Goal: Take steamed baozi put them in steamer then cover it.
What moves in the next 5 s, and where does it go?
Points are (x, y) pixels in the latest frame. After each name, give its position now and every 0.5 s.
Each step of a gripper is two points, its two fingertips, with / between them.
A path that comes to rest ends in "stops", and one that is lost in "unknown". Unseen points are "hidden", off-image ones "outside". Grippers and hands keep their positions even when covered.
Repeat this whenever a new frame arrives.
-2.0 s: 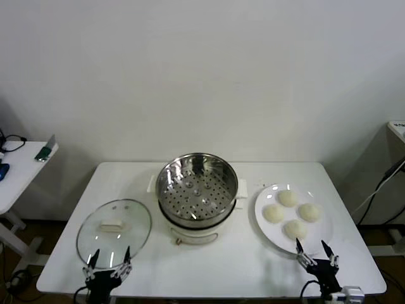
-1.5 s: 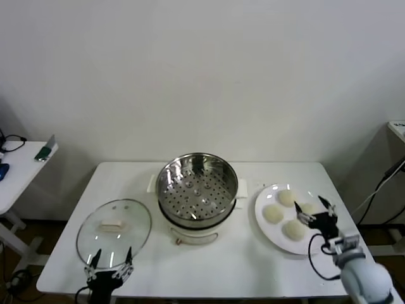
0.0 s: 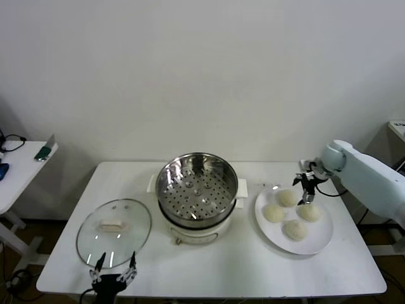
white baozi: (288, 198) (287, 197) (287, 189) (255, 160) (217, 154) (206, 167) (198, 174) stops
robot's right gripper: (293, 187)/(297, 206) (290, 190)/(293, 205) (283, 171)/(288, 184) (229, 140)/(243, 152) (194, 161)/(211, 166) (194, 171)/(209, 173) (189, 168)/(212, 172) (232, 156)/(255, 169) (283, 184)/(292, 207) (279, 198)/(282, 219) (276, 205)/(277, 222)

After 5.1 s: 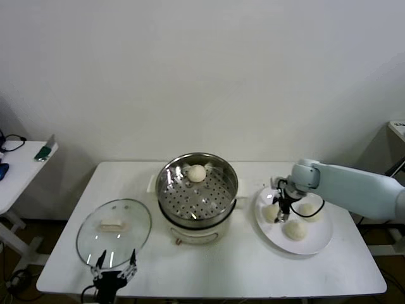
white baozi: (273, 213) (273, 201) (242, 160) (191, 169) (175, 186) stops
white baozi: (296, 230) (296, 230) (296, 230) (296, 230) (296, 230) (296, 230) (296, 230) (296, 230) (296, 230) (295, 229) (281, 200)
robot's right gripper: (276, 206)/(277, 221) (272, 181)/(274, 196) (224, 150)/(225, 167) (184, 168)/(186, 185) (178, 179)/(179, 196) (190, 167)/(193, 189) (264, 177)/(271, 200) (296, 206)/(302, 229) (300, 218)/(305, 241) (297, 221)/(301, 239) (287, 189)/(294, 206)

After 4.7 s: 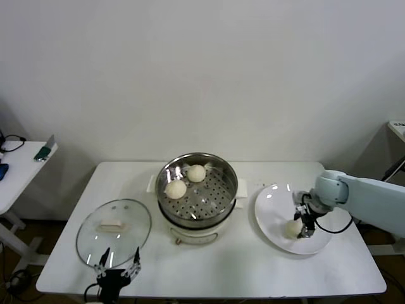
white baozi: (294, 229) (273, 181) (233, 172) (205, 193) (197, 206) stops
white baozi: hidden (309, 212) (309, 212) (309, 212) (309, 212) (309, 212) (309, 212) (309, 212) (309, 212) (309, 210) (299, 186)
robot's right gripper: (295, 218)/(300, 235) (270, 162)/(281, 178) (213, 167)/(232, 177) (195, 196)/(214, 201) (188, 203)/(209, 208) (204, 179)/(228, 189) (286, 166)/(301, 187) (316, 191)/(324, 213) (314, 201)/(319, 222) (310, 205)/(314, 220) (293, 171)/(297, 186)

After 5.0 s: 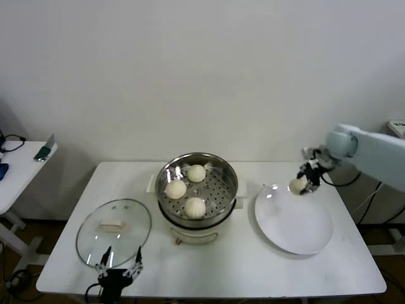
white baozi: (299, 186) (246, 160) (217, 177) (216, 184) (215, 190) stops
robot's left gripper: (110, 247)/(139, 246) (111, 245)/(139, 244) (109, 245)/(138, 244) (110, 244)/(139, 243) (109, 244)/(137, 243) (104, 236)/(133, 235) (99, 227)/(129, 226) (84, 220)/(116, 224) (80, 216)/(103, 225) (97, 224)/(107, 235) (100, 215)/(106, 227)
robot's right gripper: (293, 171)/(297, 186) (242, 154)/(246, 171) (219, 172)/(224, 188) (217, 181)/(222, 197) (213, 166)/(218, 188) (219, 121)/(211, 143) (270, 128)/(252, 143) (303, 178)/(282, 185) (309, 215)/(285, 219) (310, 223)/(285, 226) (312, 228)/(287, 230)

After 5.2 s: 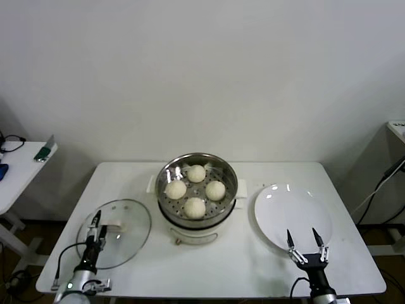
glass lid with white handle: (114, 233) (114, 233) (110, 233) (107, 210) (115, 183) (165, 177) (201, 180) (199, 183) (197, 186) stops
robot's left gripper: (100, 212)/(106, 223) (107, 215)/(109, 220) (105, 216)/(106, 217) (92, 193)/(93, 194) (102, 163)/(103, 164) (152, 155)/(153, 157) (191, 157)/(191, 159) (196, 161)/(196, 163) (192, 164)/(192, 166) (191, 166)/(191, 167) (192, 166)/(192, 172)
robot's right gripper: (313, 228)/(288, 229) (313, 229)/(288, 230) (316, 226)/(290, 227) (319, 223)/(292, 224) (315, 222)/(289, 224) (317, 220)/(290, 221) (322, 218)/(296, 218) (327, 221)/(300, 220) stops

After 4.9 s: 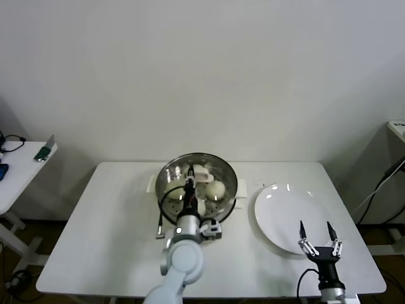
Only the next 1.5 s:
robot's left gripper: (191, 166)/(192, 170) (187, 162)/(192, 177) (146, 164)/(168, 179) (109, 194)/(137, 200)

